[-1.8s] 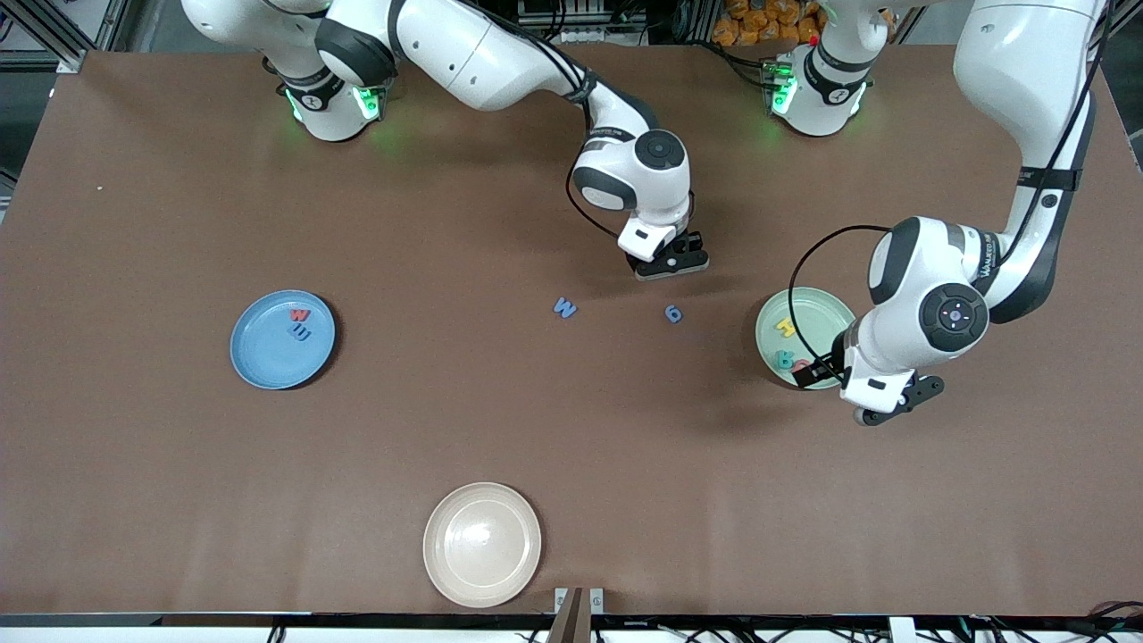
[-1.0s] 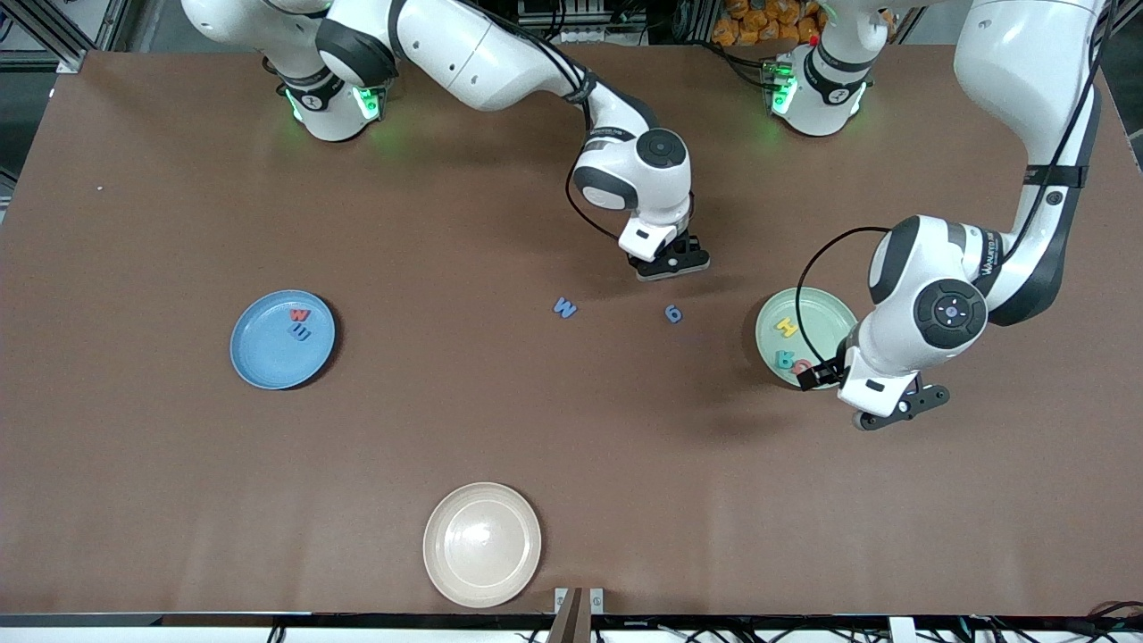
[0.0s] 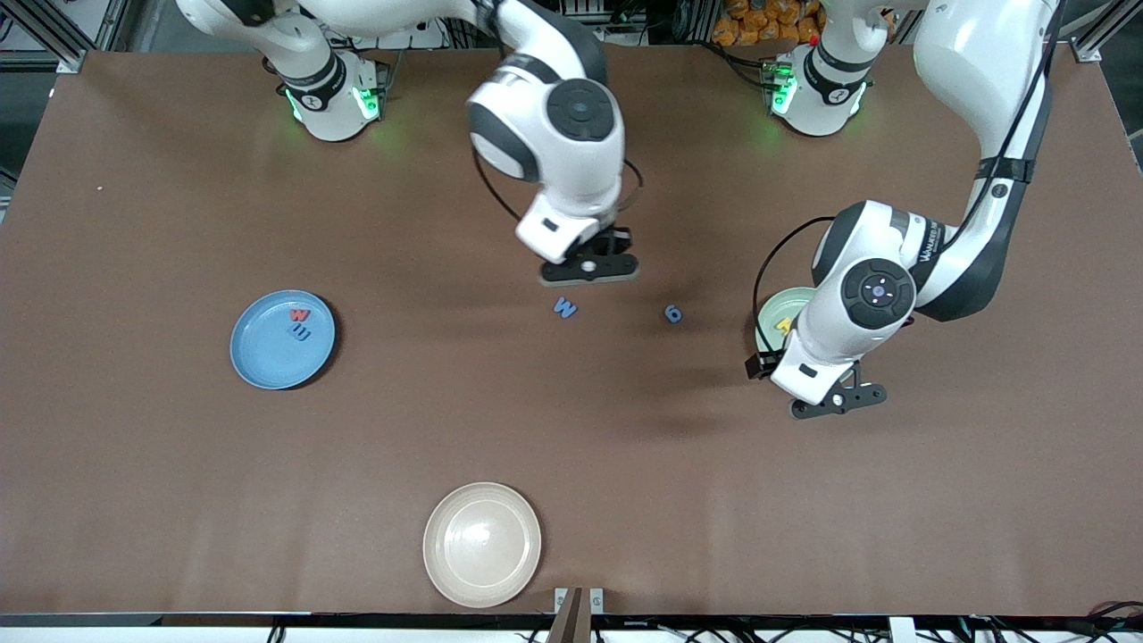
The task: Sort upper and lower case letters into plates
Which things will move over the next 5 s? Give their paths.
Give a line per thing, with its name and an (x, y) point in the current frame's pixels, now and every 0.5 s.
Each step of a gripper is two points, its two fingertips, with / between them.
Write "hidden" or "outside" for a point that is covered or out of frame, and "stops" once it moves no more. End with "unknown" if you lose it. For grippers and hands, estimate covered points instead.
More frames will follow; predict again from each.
robot's left gripper: (762, 374)/(815, 363) (673, 382)/(728, 380) (569, 348)/(622, 359) (551, 333)/(598, 344) (548, 306)/(590, 324) (552, 296)/(591, 315) (553, 295)/(586, 311) (555, 299)/(579, 311) (555, 300)/(577, 311) (556, 302)/(573, 311) (564, 319)/(583, 327)
robot's right gripper: (573, 271)/(589, 269) (374, 260)/(391, 259) (256, 304)/(270, 301) (264, 316)/(281, 310) (243, 324)/(287, 308) (191, 324)/(250, 304) (126, 294)/(198, 274) (105, 281)/(177, 266) (111, 281)/(182, 267) (115, 283)/(186, 269) (155, 292)/(222, 274)

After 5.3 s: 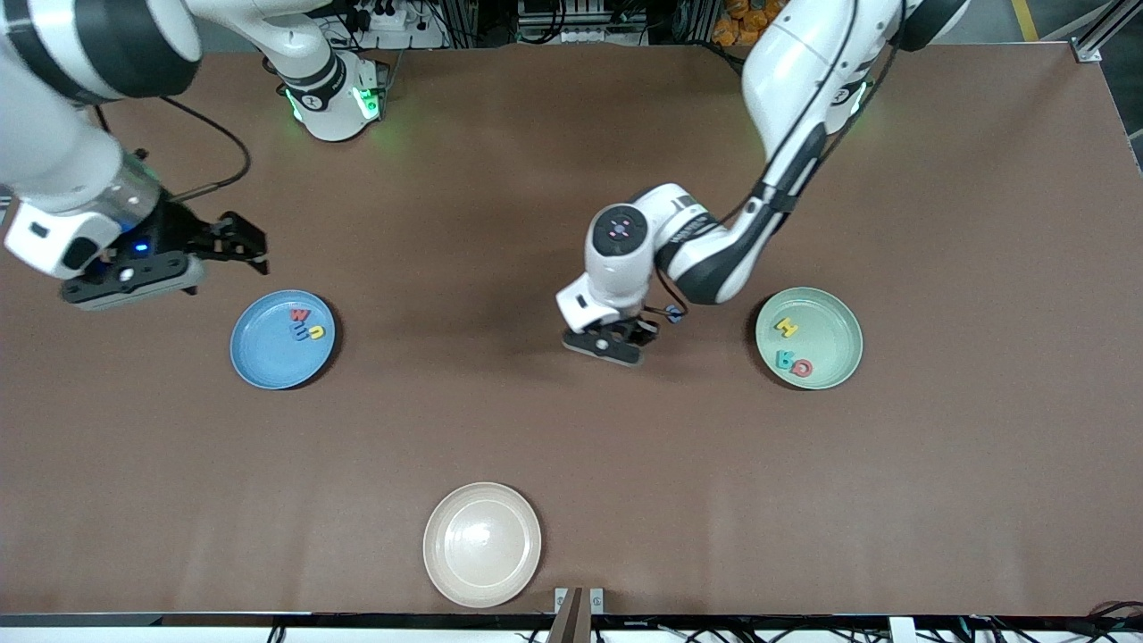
robot's left gripper: (607, 339)/(627, 345) (730, 360)/(754, 363) (803, 319)/(826, 320) (828, 322)/(848, 324) (822, 334)/(870, 338) (880, 354)/(936, 355) (935, 373)/(998, 365) (1006, 365)/(1070, 349) (1024, 302)/(1091, 283) (1056, 255)/(1125, 233) (1067, 248)/(1138, 227)
robot's right gripper: (200, 288)/(266, 269) (422, 266)/(486, 252) (572, 297)/(626, 282) (634, 309)/(678, 302) (653, 320)/(686, 315) stops

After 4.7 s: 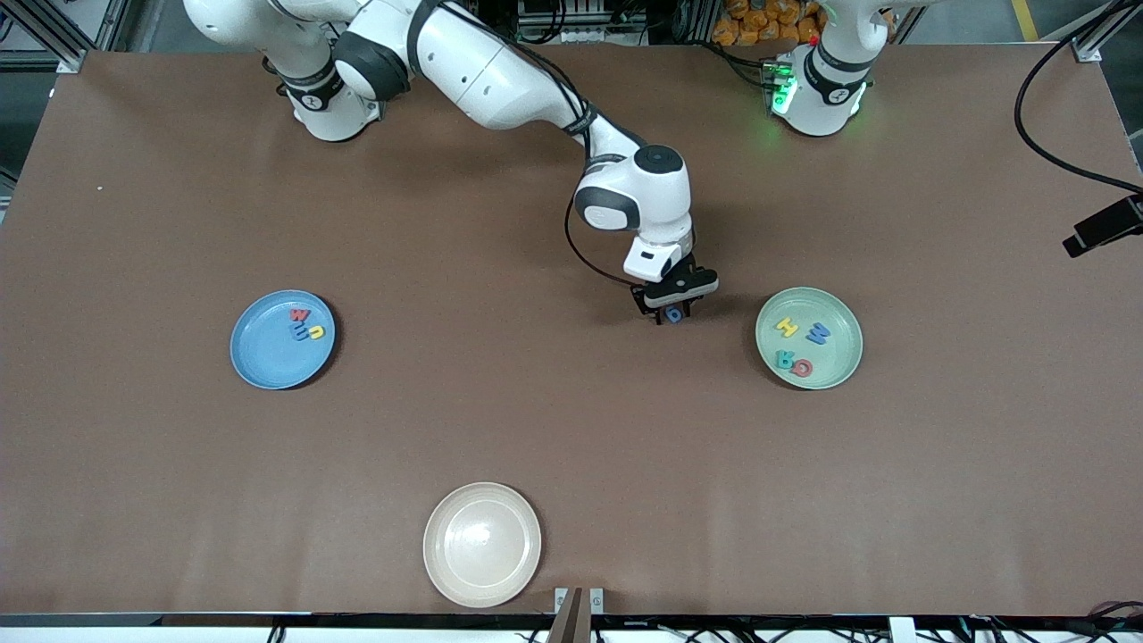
blue lowercase letter g: (673, 314) (672, 315) (672, 321) (660, 328) (641, 327) hidden hidden hidden hidden (280, 327) (280, 327)
robot's left gripper: (1070, 250)/(1141, 228) (1067, 248)/(1138, 226) (1068, 248)/(1139, 226) (1067, 250)/(1136, 227) (1071, 251)/(1141, 229) (1078, 249)/outside (1078, 249)/outside (1071, 250)/outside (1042, 250)/(1117, 238) (986, 249)/(1063, 245) (955, 253)/(1031, 250)
robot's right gripper: (658, 323)/(685, 316) (661, 324)/(678, 319) (666, 324)/(678, 321) (659, 342)/(674, 339) (613, 325)/(629, 322) (488, 281)/(505, 276) (307, 255)/(325, 251) (270, 299)/(285, 297) (272, 325)/(285, 321) (239, 337)/(278, 320) (165, 321)/(223, 298)

